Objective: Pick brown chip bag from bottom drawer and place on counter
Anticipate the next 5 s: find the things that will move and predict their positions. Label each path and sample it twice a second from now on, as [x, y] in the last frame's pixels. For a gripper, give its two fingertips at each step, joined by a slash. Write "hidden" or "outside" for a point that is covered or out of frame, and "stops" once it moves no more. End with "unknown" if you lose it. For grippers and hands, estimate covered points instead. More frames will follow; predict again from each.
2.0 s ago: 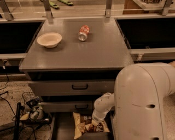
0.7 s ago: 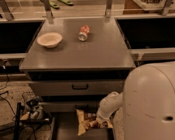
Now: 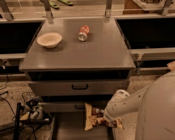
brown chip bag: [102, 118] [107, 116] [111, 113] [114, 108] [115, 106] [118, 101] [121, 97] [122, 96] [123, 91] [126, 78] [127, 71]
robot gripper with tan fingers: [106, 120]/[107, 116] [110, 118]/[111, 114] [114, 116]/[115, 112] [117, 111]/[118, 107] [118, 109]/[119, 105] [122, 105]/[123, 101] [126, 102]/[127, 98] [127, 101]/[128, 96] [128, 96]/[129, 92] [133, 84]/[134, 79] [134, 76]/[135, 71]

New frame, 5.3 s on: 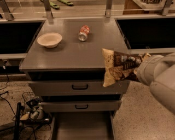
brown chip bag: [127, 68] [114, 63] [110, 62] [115, 57] [122, 46] [117, 47] [110, 48] [106, 48] [101, 49] [100, 49] [99, 49]
robot gripper with tan fingers: [134, 73]/[135, 68] [121, 65]/[122, 61] [116, 63]/[117, 58] [121, 58]/[122, 53] [127, 47]/[128, 43] [122, 48]/[123, 44] [115, 49]/[116, 44] [109, 49]/[111, 44] [105, 51]/[106, 46] [103, 53]/[105, 49] [101, 57]/[104, 48]

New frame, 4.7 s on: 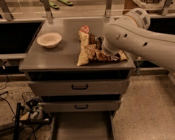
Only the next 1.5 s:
robot gripper with tan fingers: [103, 54]/[104, 49] [100, 58]/[105, 47] [98, 63]/[105, 46] [97, 66]/[105, 44]

